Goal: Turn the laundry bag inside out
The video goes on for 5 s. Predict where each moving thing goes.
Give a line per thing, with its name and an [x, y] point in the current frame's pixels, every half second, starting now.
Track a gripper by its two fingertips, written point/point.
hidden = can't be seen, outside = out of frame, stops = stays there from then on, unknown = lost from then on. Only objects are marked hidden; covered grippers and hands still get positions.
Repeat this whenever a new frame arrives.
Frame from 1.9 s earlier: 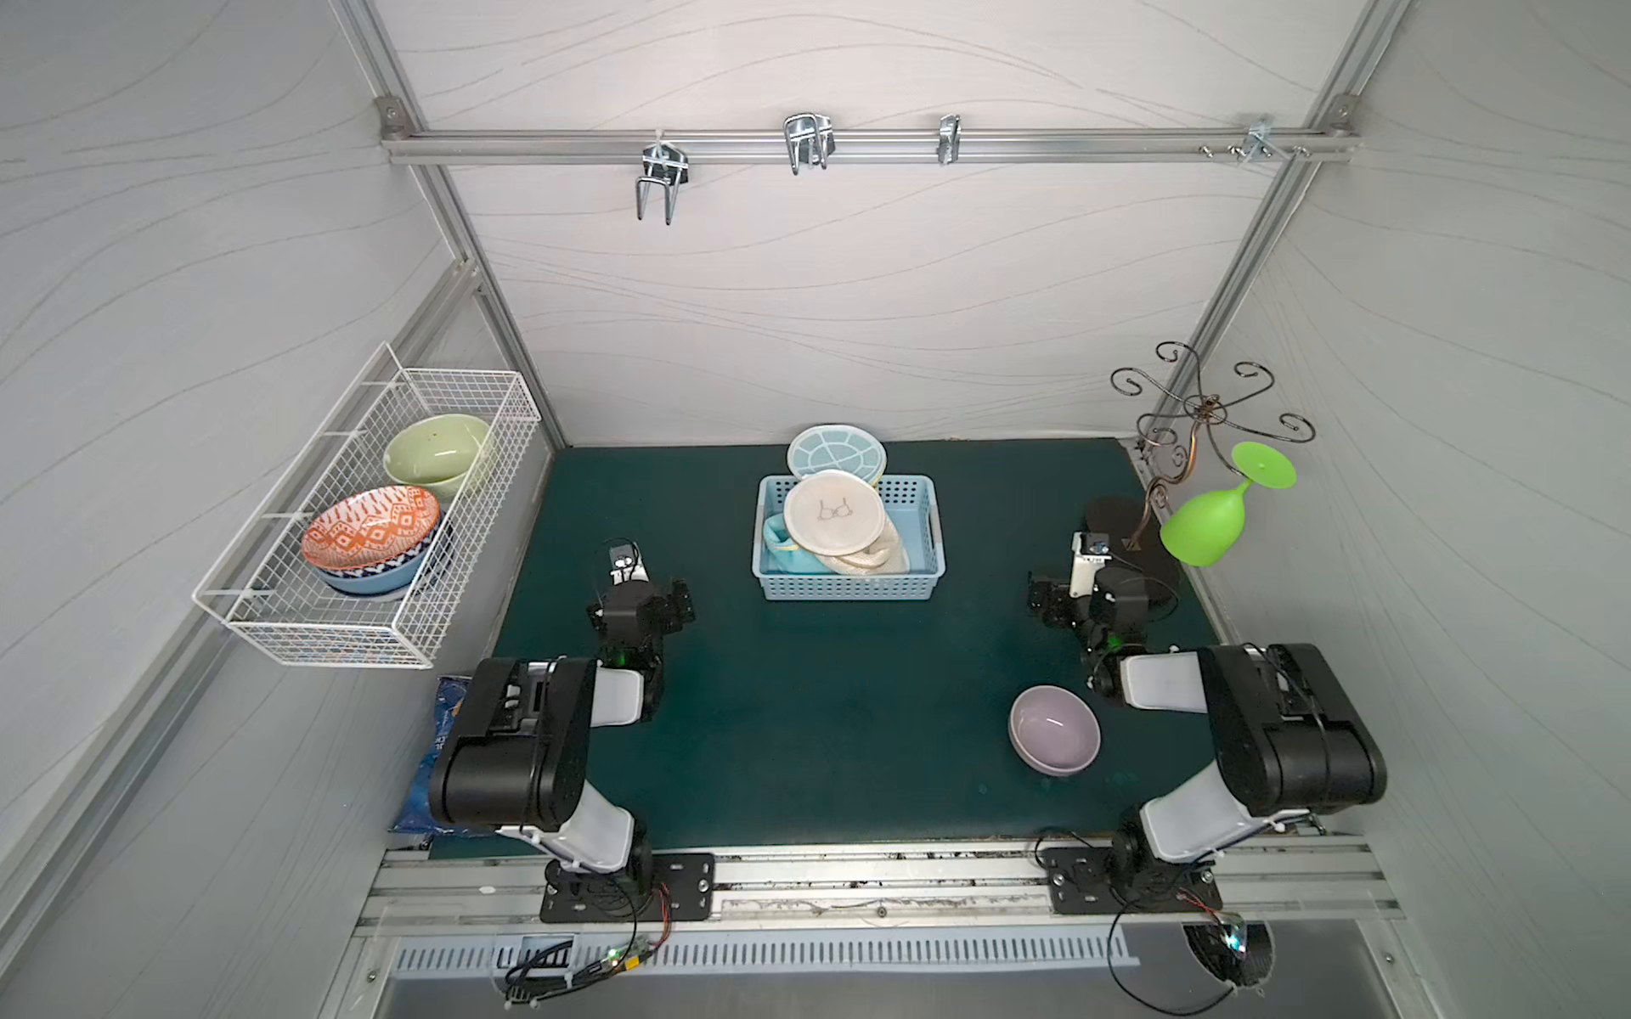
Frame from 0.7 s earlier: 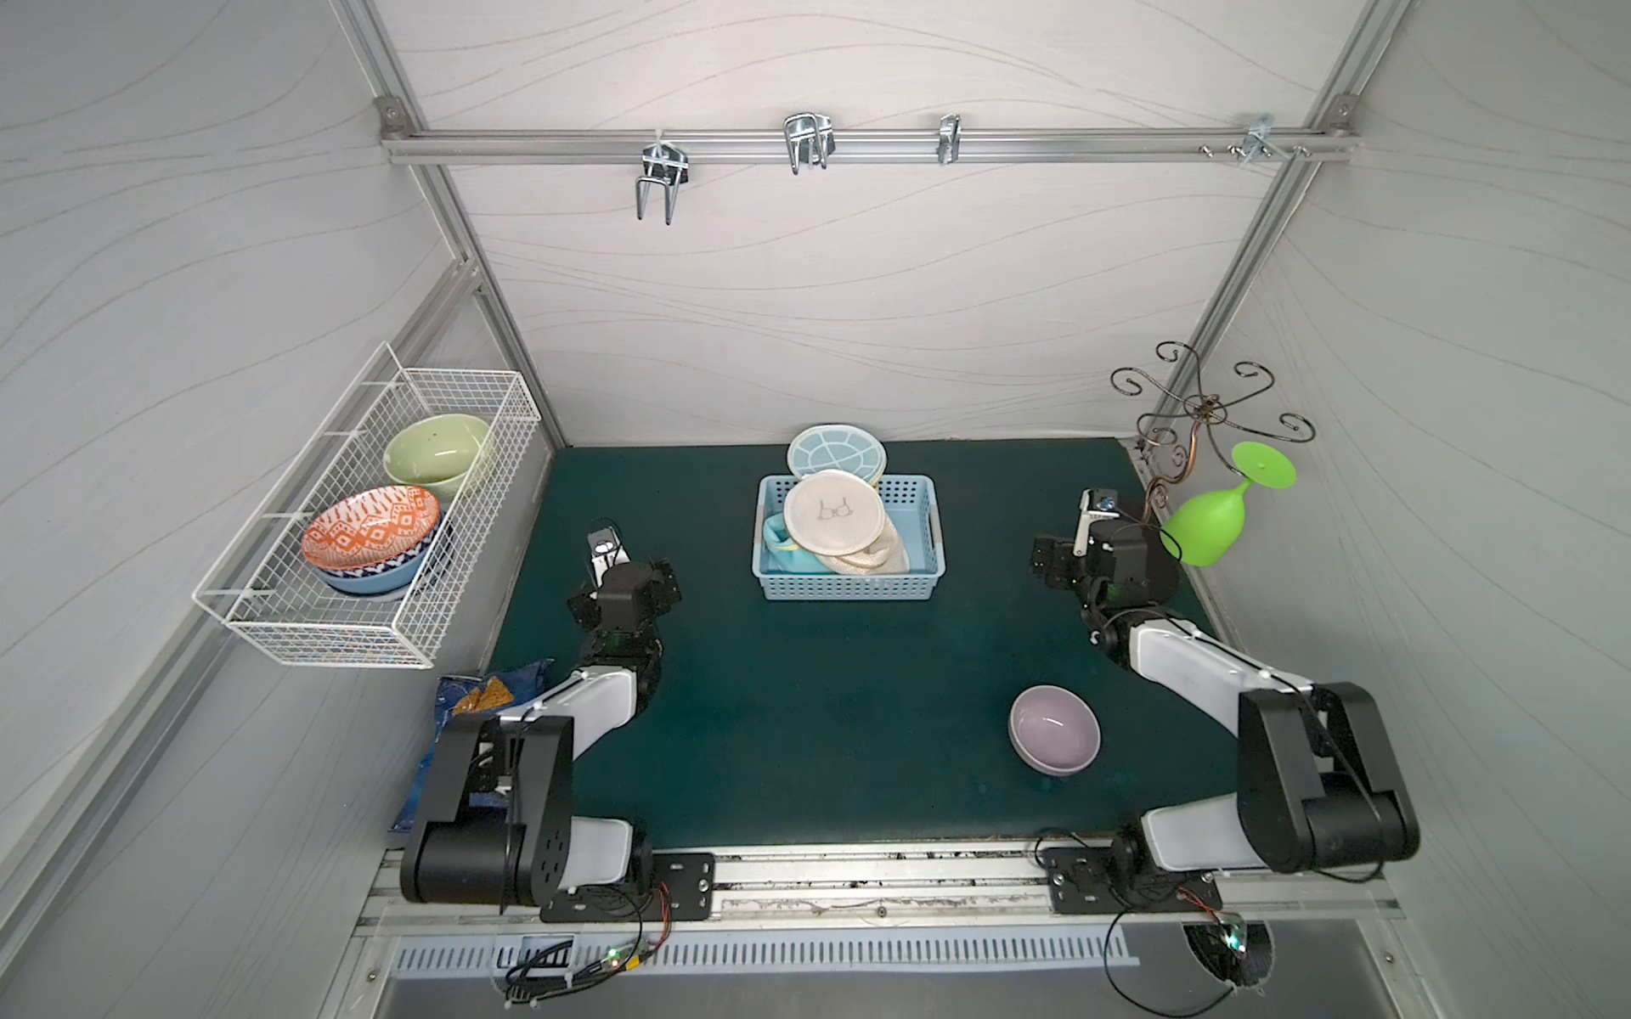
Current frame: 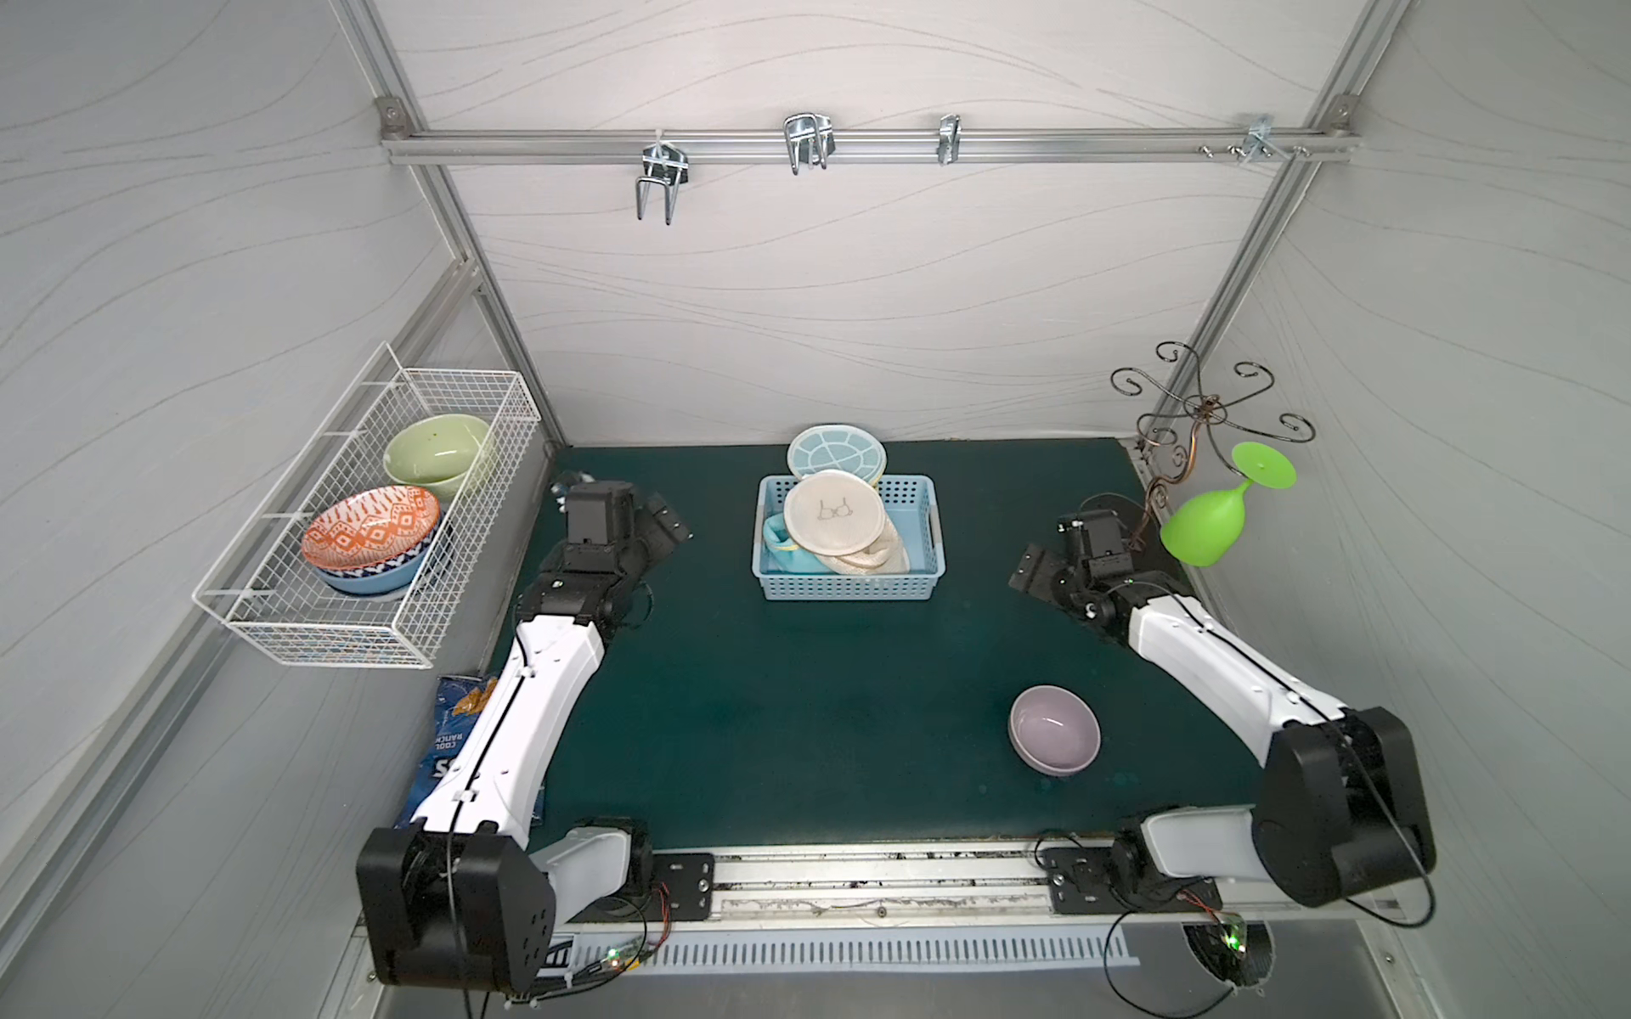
left gripper: [680, 517]/[691, 535] [782, 527]/[777, 545] [804, 523]/[799, 539] [801, 519]/[796, 536] [787, 525]/[782, 543] [775, 538]/[770, 555] [703, 514]/[710, 534] [717, 517]/[723, 535] [725, 517]/[729, 535] [732, 517]/[735, 535] [752, 520]/[753, 539]
right gripper: [1022, 563]/[1012, 583] [956, 578]/[956, 599] [928, 555]/[930, 575] [909, 539]/[913, 558] [884, 523]/[889, 539] [857, 519]/[862, 529] [759, 567]/[773, 589] [876, 490]/[881, 513] [875, 496]/[880, 517] [871, 509]/[876, 526] [882, 495]/[885, 505]

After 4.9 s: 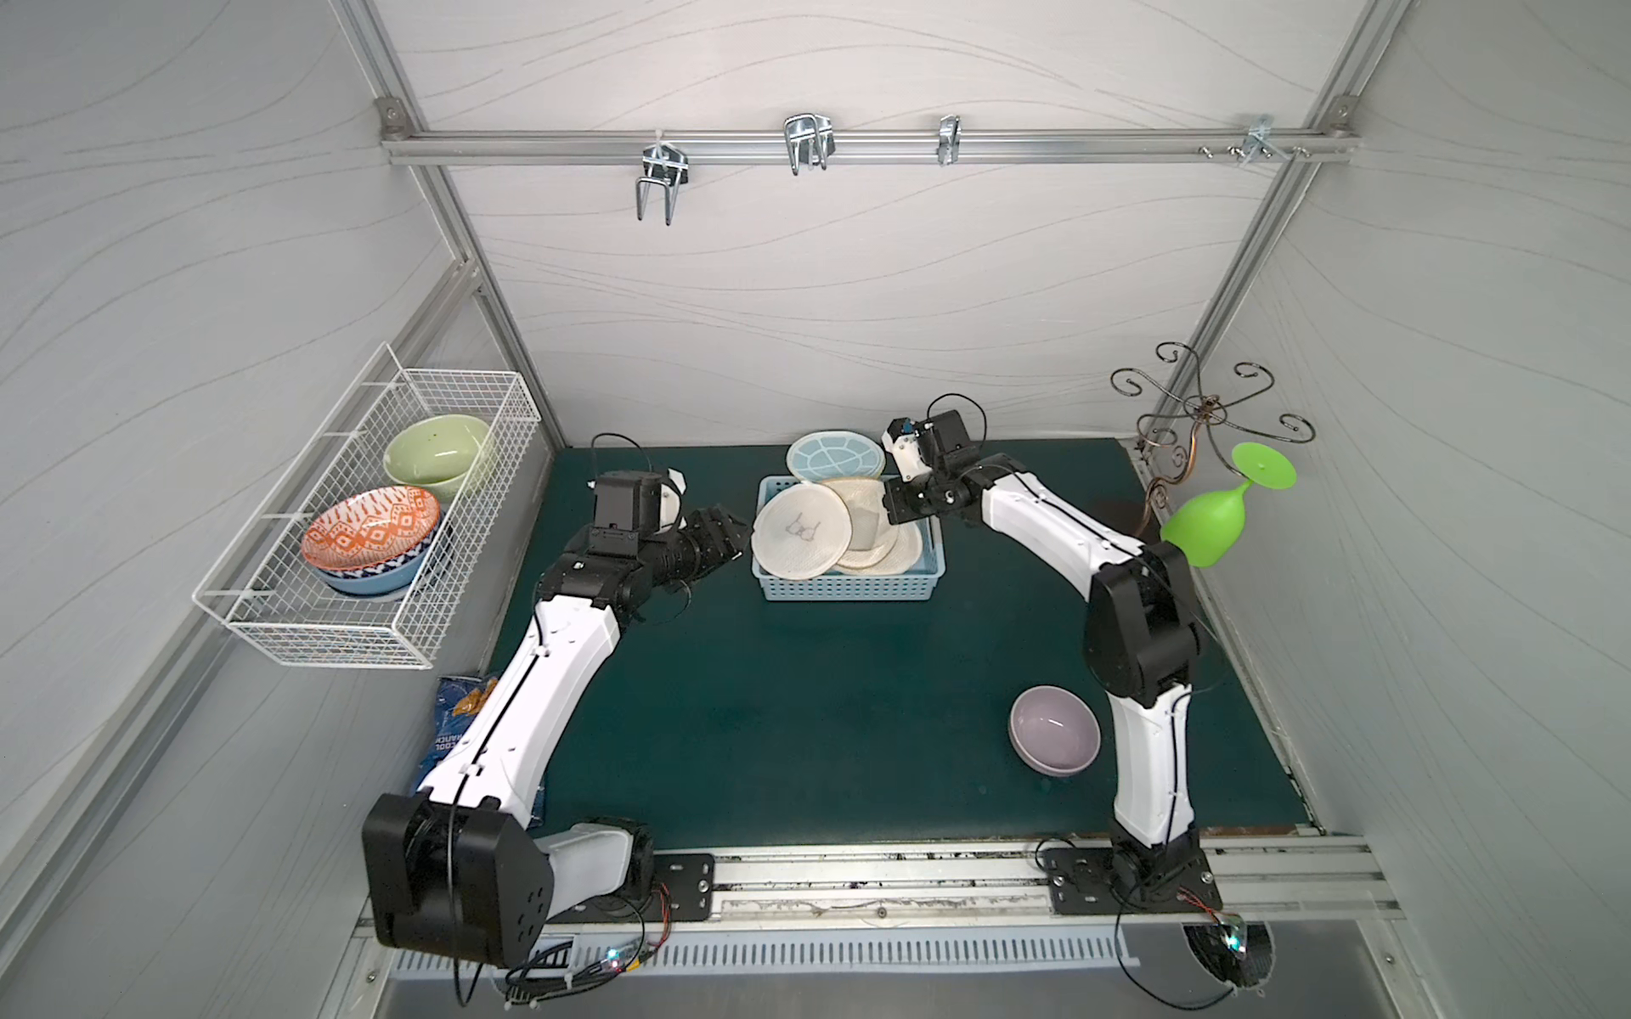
cream mesh laundry bag: [833, 527] [859, 512] [874, 606] [869, 629] [864, 624] [856, 616] [844, 612] [833, 622] [827, 632] [824, 638] [822, 645]
left gripper: [747, 522]/[749, 540] [775, 509]/[770, 532] [846, 586]/[833, 616] [877, 611]/[859, 639] [866, 592]/[854, 623] [856, 580]/[850, 610] [850, 579]/[848, 604] [846, 582]/[843, 603] [838, 583]/[836, 599] [831, 582]/[830, 595] [823, 581]/[823, 590]
right gripper: [884, 502]/[887, 512] [874, 466]/[877, 476] [892, 553]/[897, 560] [887, 581]/[892, 588] [876, 584]/[881, 592] [873, 588]/[877, 596] [872, 589]/[875, 597] [854, 586]/[857, 594] [848, 596]/[851, 604] [859, 623]/[863, 631] [870, 649]/[875, 657]

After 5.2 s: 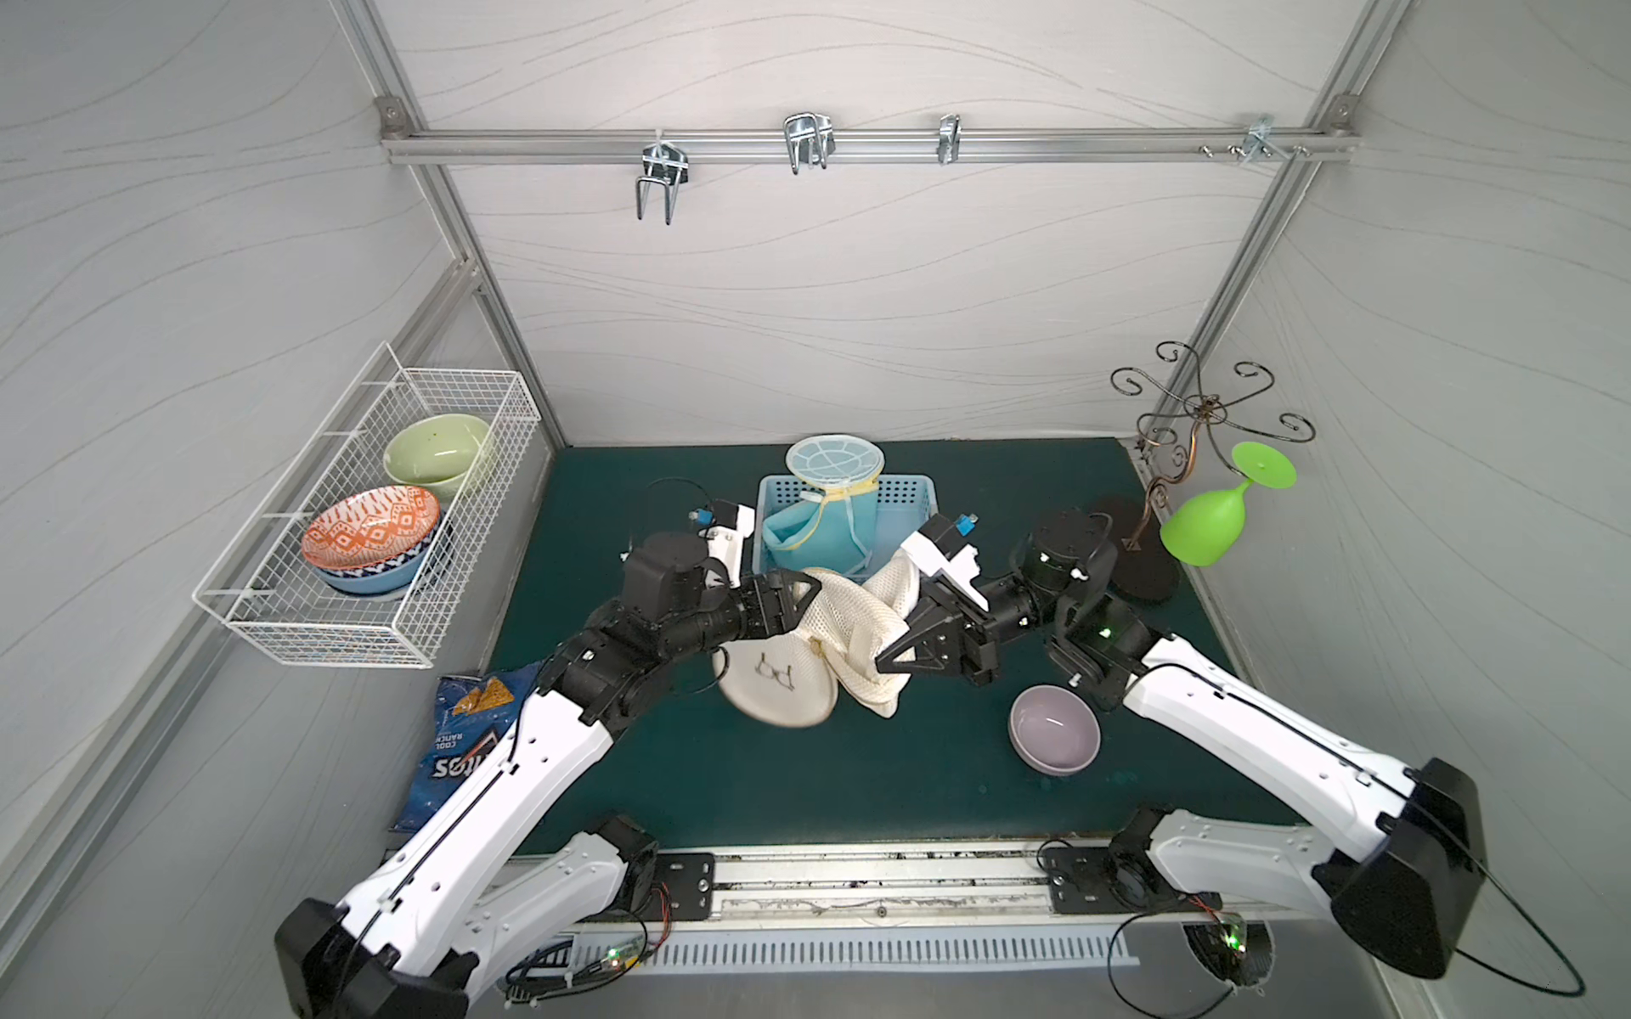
cream mesh laundry bag: [821, 647] [865, 656] [878, 729] [872, 754] [869, 759] [864, 675] [844, 651] [825, 626] [807, 646] [811, 651] [786, 681]
left gripper: [821, 581]/[821, 588] [819, 579]/[823, 590] [830, 591]/[848, 614] [864, 576]/[872, 604] [887, 606]/[884, 637] [818, 611]/[828, 629] [816, 606]/[821, 620] [813, 600]/[814, 611] [814, 600]/[814, 610] [810, 608]/[810, 618] [784, 602]/[783, 614]
right gripper: [874, 660]/[879, 667] [902, 670]/[905, 678] [888, 692]/[894, 700] [882, 701]/[889, 708] [900, 711]/[905, 718] [874, 629]/[877, 637] [861, 620]/[864, 628] [849, 611]/[851, 618] [844, 615]/[846, 623] [856, 614]/[858, 621] [853, 650]/[855, 658]

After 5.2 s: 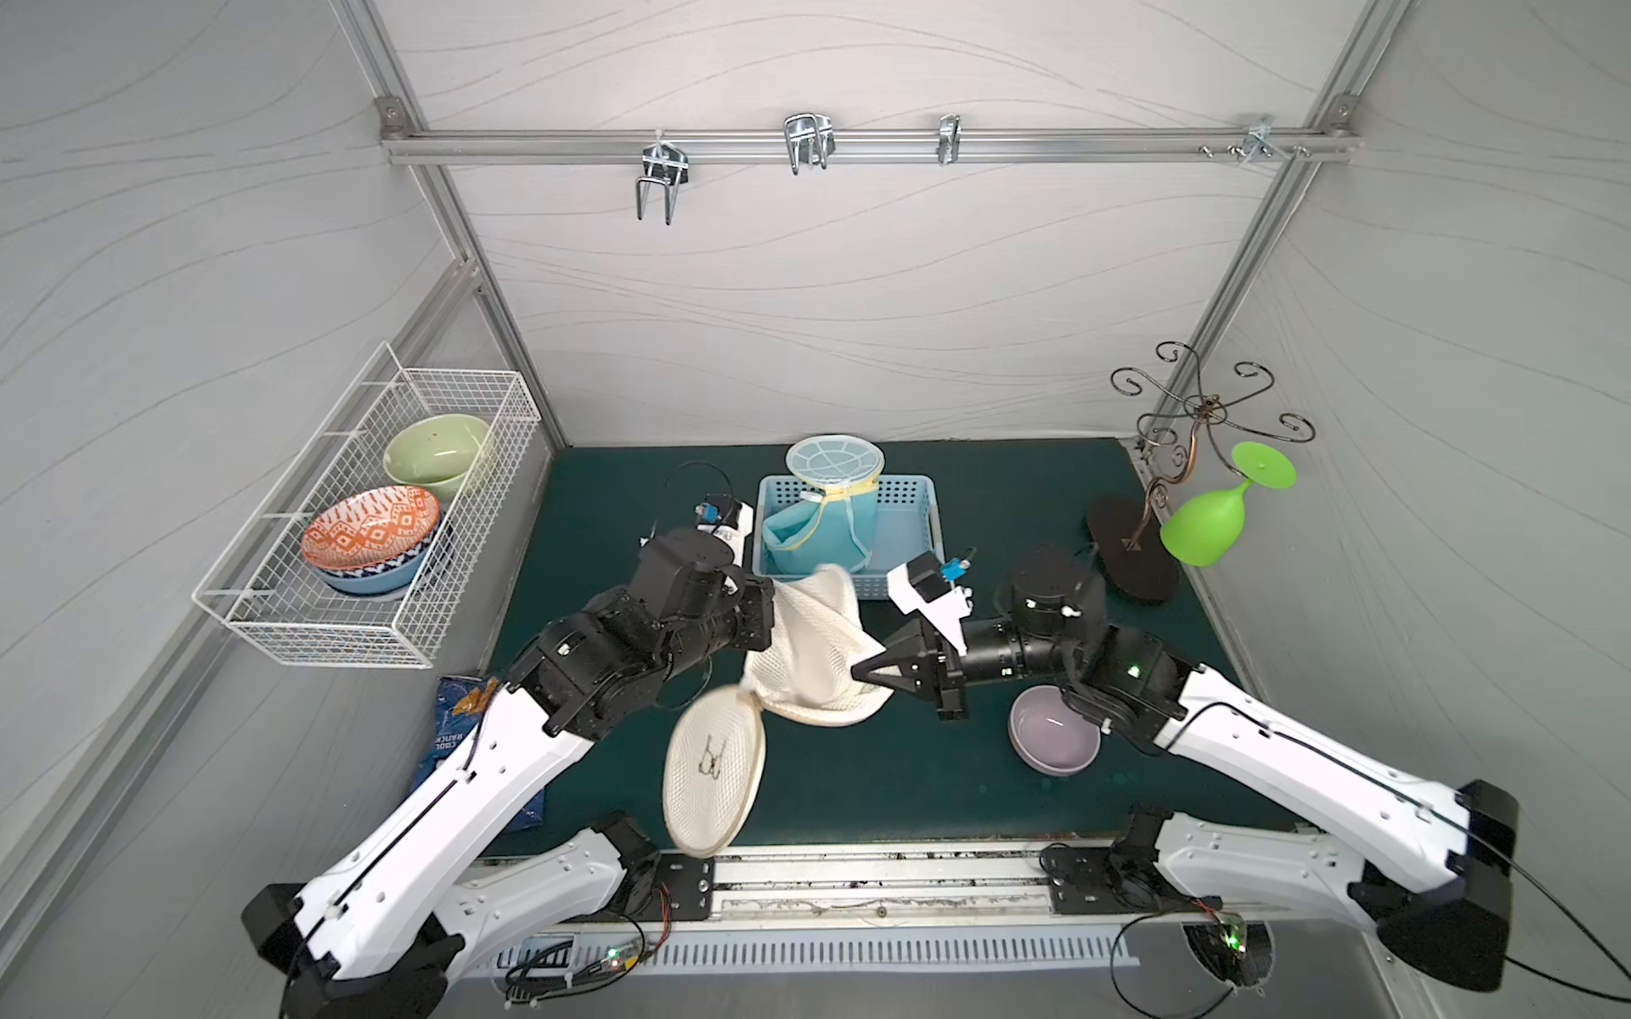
cream mesh laundry bag: [775, 695] [848, 637] [838, 607] [840, 615] [861, 638] [854, 658] [854, 666] [848, 642] [841, 651] [836, 647] [821, 657]
left gripper: [772, 599]/[770, 611] [823, 584]/[823, 592] [822, 531]/[825, 543] [809, 545]/[820, 556] [764, 587]/[777, 600] [823, 628]/[835, 643] [815, 630]/[831, 649] [809, 625]/[833, 642] [828, 626]/[836, 636] [824, 627]/[824, 638] [815, 633]/[815, 647]
right gripper: [851, 667]/[854, 675] [840, 581]/[842, 588] [826, 582]/[828, 589] [865, 591]/[865, 601] [843, 583]/[846, 591] stops

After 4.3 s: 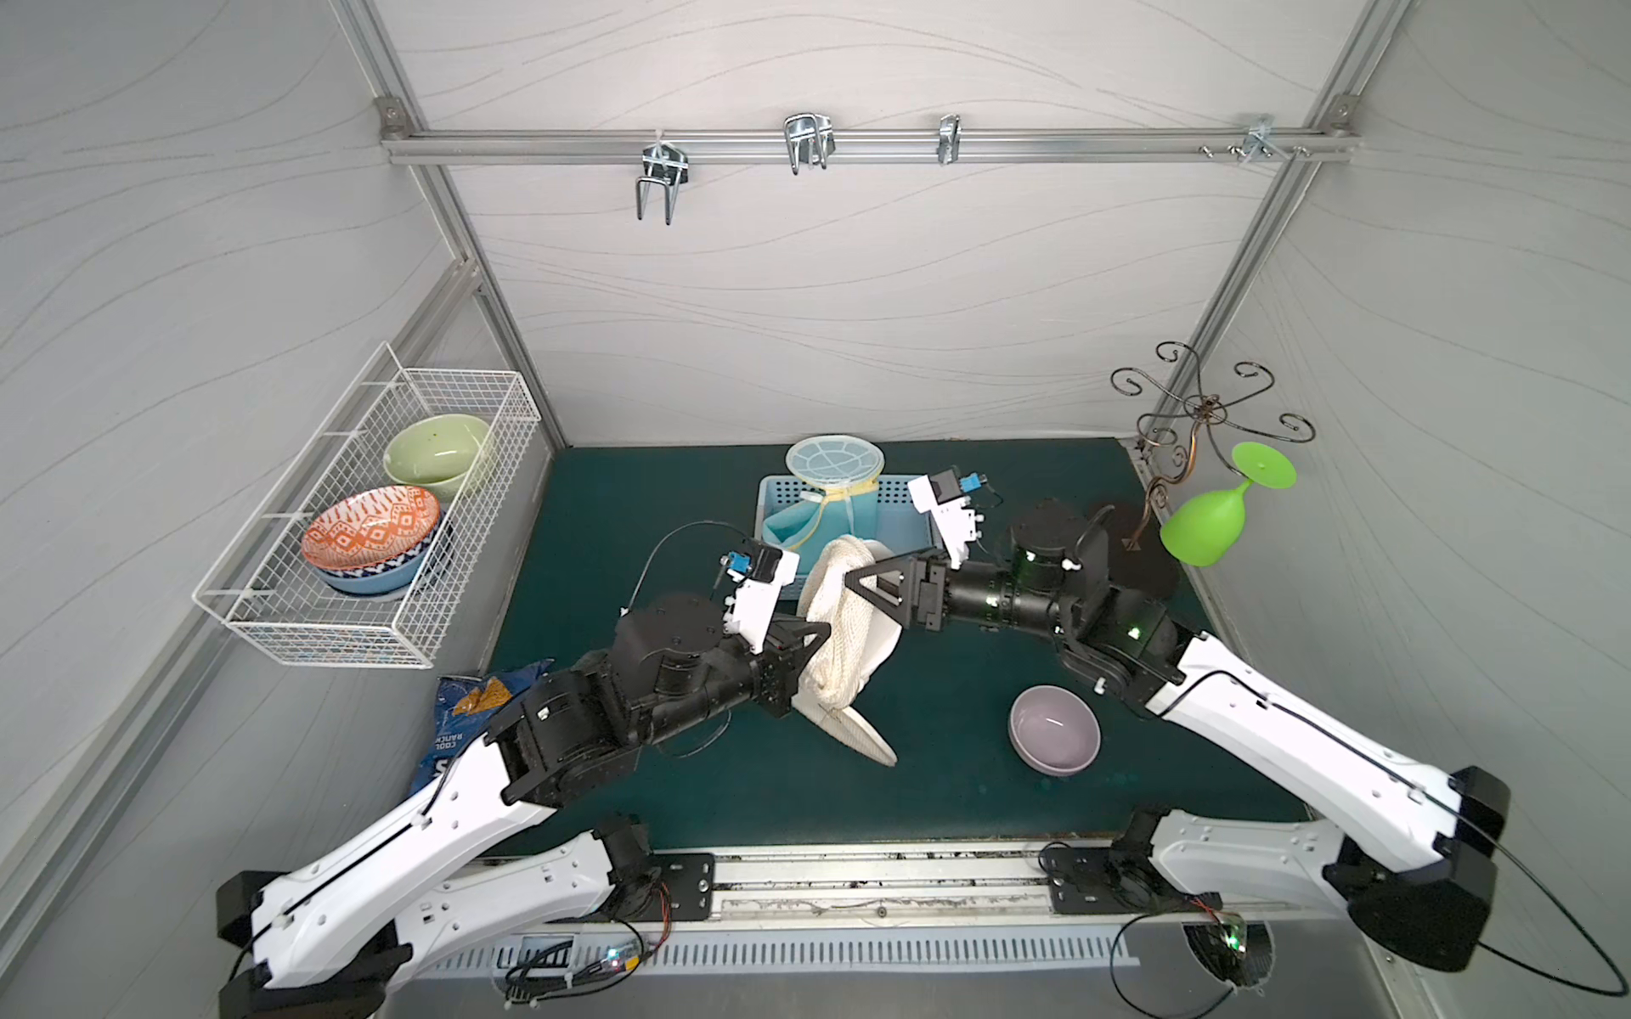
cream mesh laundry bag: [844, 642] [828, 652] [813, 662] [835, 651] [857, 641] [876, 628] [884, 606] [893, 562] [857, 574] [847, 630] [838, 662]
left gripper: [828, 624]/[828, 634] [819, 631]/[819, 643] [810, 637]/[810, 652] [818, 655]/[818, 670] [825, 673]/[825, 689] [836, 674]/[838, 690] [864, 604]/[877, 627] [815, 606]/[815, 633] [730, 592]/[777, 618] [806, 610]/[823, 621] [799, 589]/[803, 597]
right gripper: [844, 576]/[846, 583] [845, 577]/[847, 585] [846, 578]/[849, 586] [874, 576]/[876, 583] [903, 573]/[903, 580] [929, 573]/[929, 581] [948, 586]/[951, 594] [920, 548]/[921, 555] [898, 568]/[898, 578] [872, 627]/[874, 637] [862, 670]/[865, 678]

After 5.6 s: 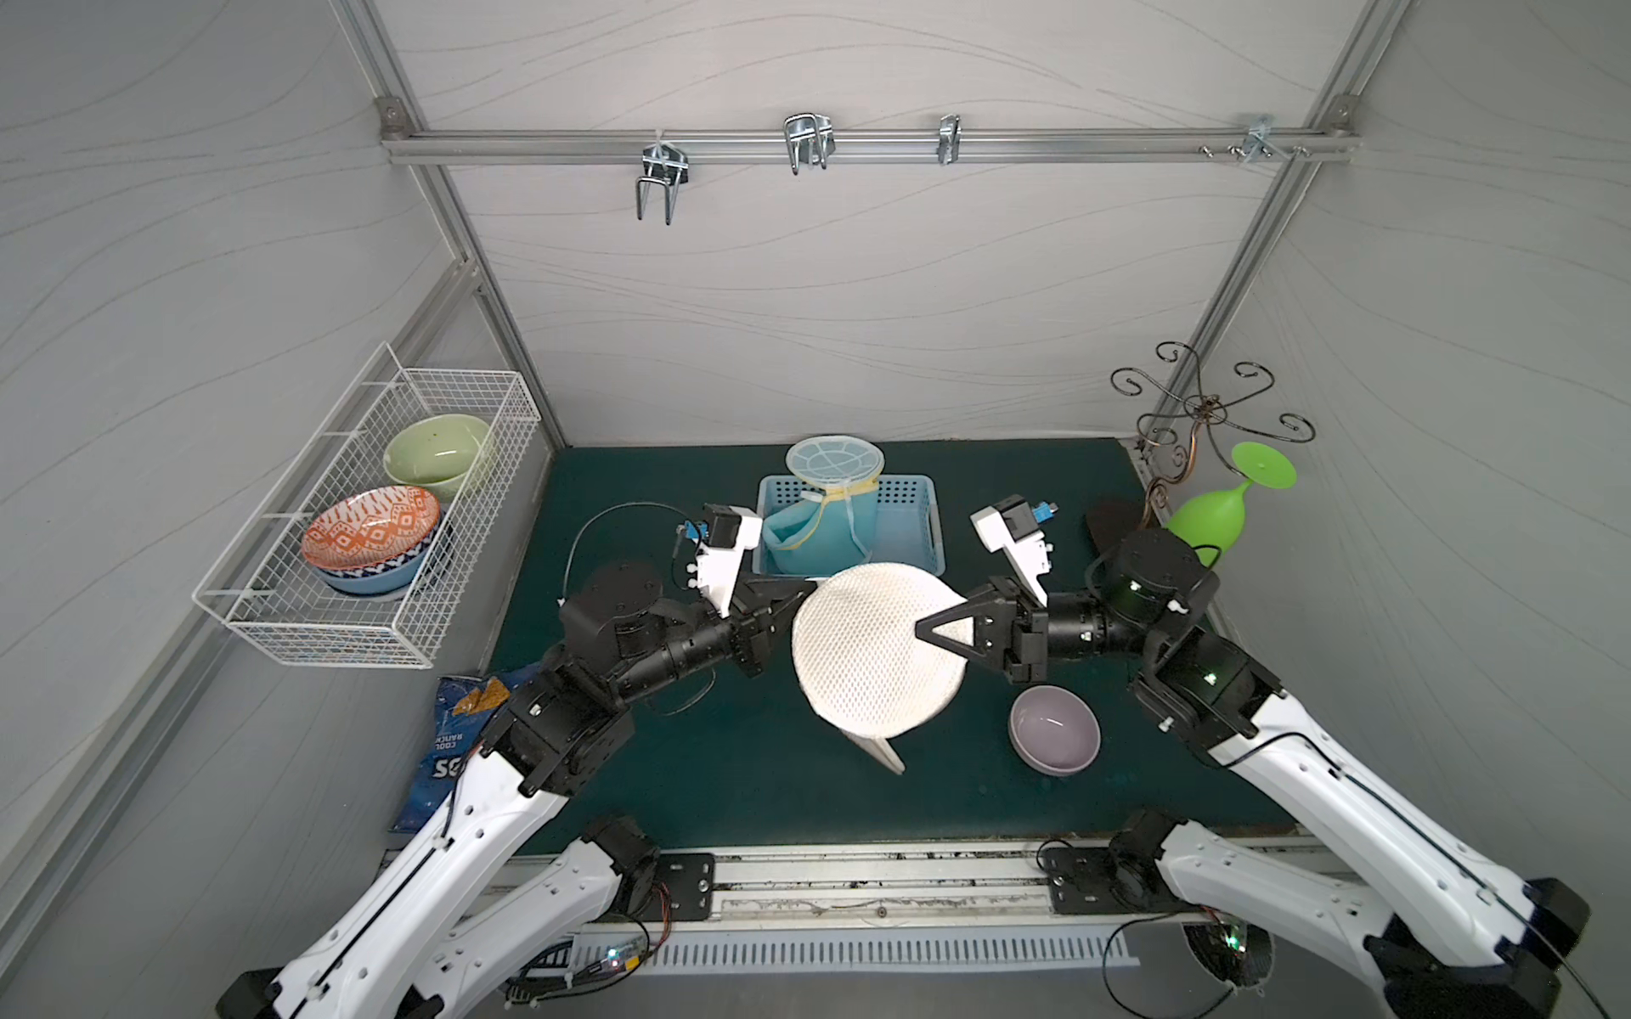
cream mesh laundry bag: [877, 655] [894, 553] [874, 556] [842, 570] [818, 633] [831, 678] [823, 689] stops
left gripper: [813, 583]/[813, 591] [729, 601]/[757, 609] [795, 622]/[824, 642] [821, 632]/[838, 640] [797, 637]/[797, 657] [800, 680]/[799, 695] [806, 673]/[802, 688] [805, 673]/[800, 688] [805, 672]/[800, 687] [799, 671]/[795, 686] [785, 673]/[785, 688]
right gripper: [915, 624]/[915, 634] [915, 530]/[915, 540] [895, 517]/[898, 528] [868, 526]/[868, 536] [850, 588]/[853, 596] [862, 648]/[865, 656] [884, 688]/[873, 716] [842, 734]/[846, 772] [798, 742]/[822, 772] [810, 719]/[825, 736] [826, 716]/[833, 726]

